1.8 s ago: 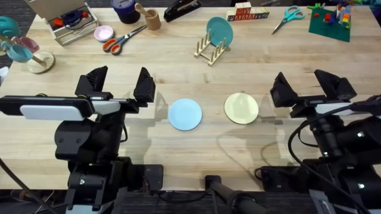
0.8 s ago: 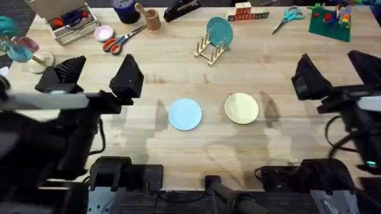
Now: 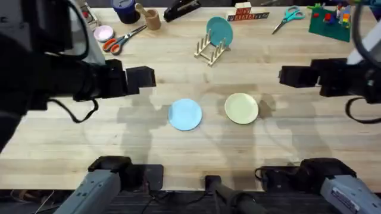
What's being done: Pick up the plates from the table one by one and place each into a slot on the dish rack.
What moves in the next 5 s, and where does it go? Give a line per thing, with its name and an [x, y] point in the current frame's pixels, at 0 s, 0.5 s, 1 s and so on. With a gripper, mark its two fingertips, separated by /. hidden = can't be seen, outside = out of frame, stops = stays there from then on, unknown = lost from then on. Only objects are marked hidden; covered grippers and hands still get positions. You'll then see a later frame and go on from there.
robot's left gripper: [112, 86]/[145, 81] [133, 86]/[141, 85] [165, 85]/[165, 85] [177, 100]/[177, 100] [177, 108]/[177, 108] stops
robot's right gripper: [284, 73]/[317, 73] [278, 77]/[309, 77] [278, 77]/[309, 77] [278, 77]/[309, 77] [278, 77]/[309, 77] [278, 77]/[309, 76] [270, 78]/[297, 80] [233, 84]/[255, 86] [206, 96]/[226, 101] [187, 103]/[208, 110] [179, 109]/[200, 117]

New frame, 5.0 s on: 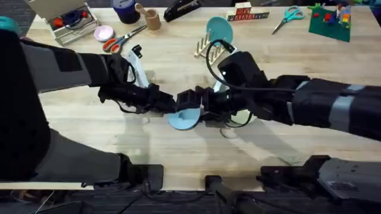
light blue plate: [184, 114] [184, 114] [184, 109] [187, 101] [208, 77] [232, 36] [242, 11] [242, 4] [242, 0] [234, 6] [225, 14]
robot's left gripper: [176, 108]/[176, 108] [176, 108]/[176, 108] [175, 107]/[175, 107] [168, 99]/[168, 99] [161, 72]/[161, 72] [161, 44]/[168, 48] [148, 37]/[177, 54] stops
robot's right gripper: [179, 109]/[200, 117] [178, 108]/[194, 114] [188, 112]/[188, 112] [193, 101]/[193, 101] [214, 76]/[214, 76] [246, 32]/[246, 32] [248, 5]/[249, 5] outside outside outside [230, 8]/[230, 8]

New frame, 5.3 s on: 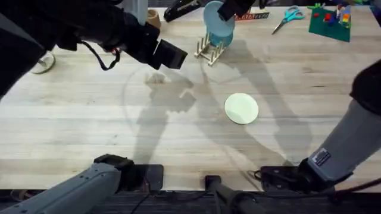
light blue plate: [219, 18] [217, 18] [217, 26] [217, 27] [217, 29] [216, 36] stops
robot's left gripper: [148, 36]/[177, 54] [148, 36]/[177, 54] [148, 36]/[177, 54] [148, 36]/[177, 54] [148, 36]/[177, 54] [148, 36]/[177, 54] [148, 36]/[177, 54] [148, 36]/[177, 54] [151, 37]/[180, 54] [159, 52]/[186, 66] [202, 61]/[202, 61]
robot's right gripper: [223, 15]/[223, 15] [221, 15]/[221, 15] [219, 23]/[219, 23] [220, 24]/[220, 24] [220, 24]/[220, 24] [219, 25]/[221, 23] [221, 23]/[225, 18] [240, 22]/outside [280, 41]/[312, 19] [291, 74]/[323, 61] [291, 74]/[322, 61]

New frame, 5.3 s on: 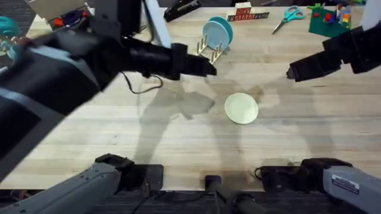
robot's left gripper: [214, 70]/[214, 70] [230, 89]/[230, 89] [239, 97]/[239, 97] [237, 103]/[237, 103] [236, 105]/[236, 105] [234, 108]/[234, 108] stops
robot's right gripper: [291, 74]/[322, 61] [291, 74]/[322, 61] [291, 73]/[322, 61] [291, 73]/[322, 61] [291, 73]/[322, 61] [291, 73]/[322, 61] [291, 73]/[322, 61] [289, 77]/[316, 72] [276, 86]/[294, 89] [262, 92]/[275, 98] [250, 97]/[262, 102]

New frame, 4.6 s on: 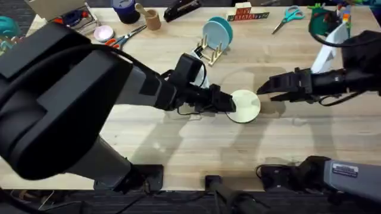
pale yellow plate: [243, 106] [243, 106] [243, 106] [243, 105] [242, 105] [244, 99] [248, 79] [253, 51] [258, 27] [250, 14] [237, 5]
robot's left gripper: [234, 108]/[234, 108] [234, 108]/[234, 108] [234, 108]/[234, 108] [234, 108]/[234, 108] [234, 108]/[234, 108] [233, 104]/[233, 104] [221, 96]/[221, 96] [196, 81]/[196, 81] [168, 42]/[200, 58] stops
robot's right gripper: [260, 92]/[272, 98] [248, 98]/[260, 102] [240, 100]/[253, 102] [243, 101]/[249, 102] [247, 102]/[247, 102] [249, 101]/[249, 101] [259, 75]/[259, 75] [260, 49]/[260, 49] [266, 21]/[266, 21] [257, 10]/[257, 10] outside

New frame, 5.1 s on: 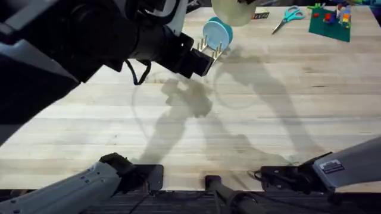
pale yellow plate: [234, 4] [235, 1] [231, 4] [228, 8] [224, 10] [219, 18] [214, 24] [212, 32] [212, 32] [212, 37] [212, 41]
robot's right gripper: outside outside outside [232, 1]/[232, 1] [229, 3]/[229, 3] [220, 19]/[220, 19] [216, 19]/[216, 19] [215, 27]/[215, 27] stops

